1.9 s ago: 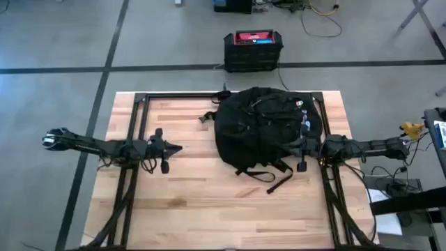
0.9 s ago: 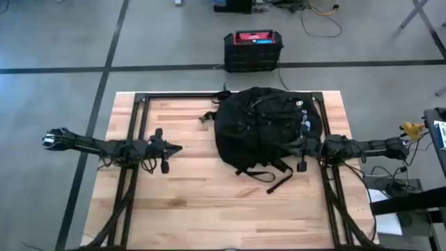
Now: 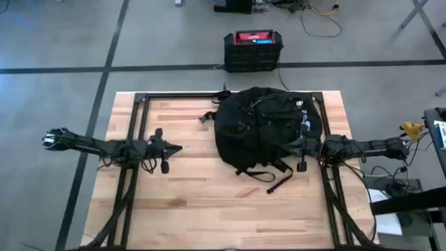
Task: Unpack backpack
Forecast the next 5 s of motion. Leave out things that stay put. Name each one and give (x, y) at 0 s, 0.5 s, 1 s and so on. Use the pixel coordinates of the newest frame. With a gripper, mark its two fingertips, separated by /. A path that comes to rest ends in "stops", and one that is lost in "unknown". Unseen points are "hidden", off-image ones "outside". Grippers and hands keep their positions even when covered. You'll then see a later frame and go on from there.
black backpack: (268, 128) (268, 128) (268, 128) (268, 128) (268, 128) (268, 128) (268, 128) (268, 128) (268, 128) (265, 127) (258, 127)
left gripper: (183, 147)/(183, 149) (183, 147)/(183, 149) (183, 147)/(183, 149) (183, 147)/(183, 149) (183, 147)/(183, 149) (183, 147)/(183, 149) (183, 147)/(183, 149) (183, 146)/(183, 148) (183, 146)/(183, 148) (191, 150)/(191, 151) (210, 154)/(210, 158)
right gripper: (279, 145)/(279, 146) (279, 145)/(279, 146) (279, 145)/(279, 146) (279, 145)/(279, 146) (279, 145)/(279, 146) (279, 145)/(279, 146) (281, 145)/(281, 146) (283, 142)/(283, 148) (282, 142)/(282, 151) (270, 147)/(272, 153) (255, 151)/(255, 154)

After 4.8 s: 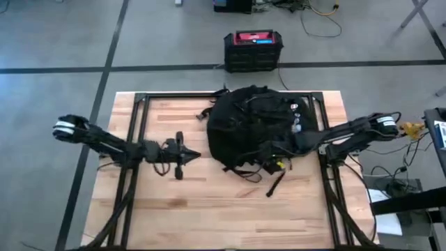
black backpack: (261, 126) (252, 128) (254, 128) (256, 129) (257, 130) (257, 130) (257, 131) (255, 134) (254, 140) stops
left gripper: (201, 154)/(201, 155) (224, 155)/(224, 162) (242, 155)/(242, 165) (241, 156)/(241, 163) (240, 157)/(240, 161) (239, 158)/(239, 161) (239, 159)/(239, 161) (232, 157)/(232, 159) (220, 153)/(220, 158) (236, 166)/(235, 174) (247, 172)/(246, 176)
right gripper: (260, 150)/(261, 153) (247, 153)/(247, 155) (249, 153)/(250, 156) (254, 154)/(255, 159) (258, 155)/(260, 163) (257, 157)/(258, 164) (254, 160)/(255, 164) (253, 167)/(255, 169) (252, 175)/(253, 178) stops

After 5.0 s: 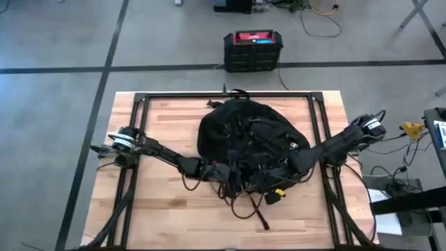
black backpack: (252, 141) (247, 138) (233, 140) (224, 142) (224, 141) (224, 139) (224, 139) (224, 139) (219, 143) (214, 147) (213, 147)
left gripper: (247, 172)/(246, 176) (236, 167)/(236, 170) (213, 163)/(213, 166) (208, 162)/(207, 169) (219, 170)/(216, 178) (223, 170)/(221, 177) (222, 171)/(221, 175) (217, 171)/(216, 174) (215, 175)/(214, 179) (214, 180)/(211, 187) (217, 182)/(215, 185)
right gripper: (250, 177)/(252, 180) (254, 177)/(255, 180) (256, 182)/(258, 186) (254, 191)/(257, 199) (244, 189)/(246, 197) (238, 184)/(239, 188) (235, 181)/(236, 185) (244, 179)/(246, 184) (244, 183)/(245, 187) (241, 189)/(242, 192) (249, 180)/(250, 185)

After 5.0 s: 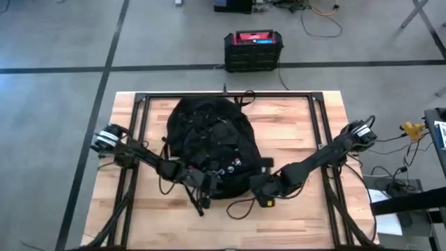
left gripper: (217, 182)/(215, 185) (203, 178)/(202, 181) (205, 176)/(202, 183) (218, 186)/(215, 193) (218, 187)/(216, 191) (214, 186)/(213, 190) (208, 196)/(203, 200) (206, 207)/(199, 212) (200, 196)/(203, 202) (196, 189)/(200, 191) (195, 169)/(198, 171)
right gripper: (249, 180)/(250, 185) (245, 180)/(246, 184) (235, 189)/(237, 193) (239, 179)/(242, 186) (239, 162)/(240, 166) (236, 144)/(237, 147) (240, 139)/(241, 144) (243, 155)/(245, 163) (245, 181)/(248, 189) (245, 189)/(248, 196) (237, 186)/(241, 193)

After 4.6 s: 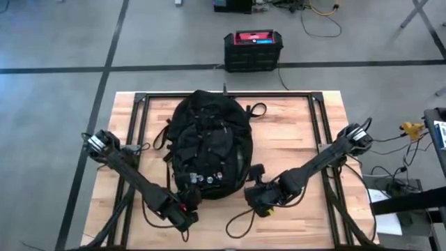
blue pack of markers: hidden hidden (220, 167) (223, 159) (225, 151) (225, 148) hidden hidden hidden hidden hidden
left gripper: (196, 188)/(199, 190) (195, 165)/(197, 167) (195, 142)/(196, 144) (196, 139)/(197, 141) (197, 140)/(198, 142) (197, 140)/(199, 142) (197, 136)/(199, 138) (195, 125)/(196, 127) (195, 116)/(196, 118) (193, 112)/(195, 114) (187, 115)/(189, 117)
right gripper: (245, 190)/(247, 197) (235, 186)/(239, 192) (225, 181)/(231, 187) (224, 172)/(229, 176) (223, 162)/(228, 166) (221, 155)/(226, 158) (216, 144)/(221, 148) (212, 132)/(215, 136) (211, 126)/(213, 132) (212, 130)/(215, 136) (213, 138)/(216, 146)

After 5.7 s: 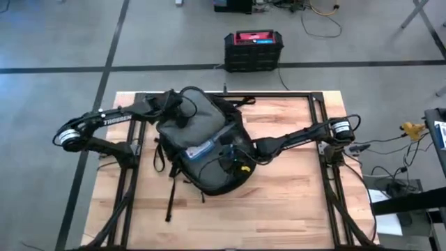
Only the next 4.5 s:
black backpack: (208, 142) (210, 143) (212, 145) (215, 146) (216, 150) (214, 152) (213, 150) (217, 153) (223, 159) (223, 158)
blue pack of markers: (198, 145) (200, 149) (202, 152) (204, 154) (201, 156) (207, 159) (241, 141) (272, 128) (293, 127) (291, 130)
left gripper: (178, 121)/(180, 121) (179, 125)/(181, 126) (180, 129)/(182, 129) (181, 130)/(183, 130) (183, 131)/(185, 131) (181, 126)/(183, 126) (179, 124)/(181, 124) (180, 129)/(182, 129) (183, 136)/(185, 136) (183, 131)/(190, 129)
right gripper: (214, 149)/(218, 160) (213, 152)/(217, 164) (212, 154)/(216, 167) (215, 154)/(217, 167) (212, 160)/(214, 168) (219, 165)/(221, 168) (250, 146)/(252, 149) (278, 133)/(280, 136) (293, 134)/(296, 136) (286, 135)/(294, 139)

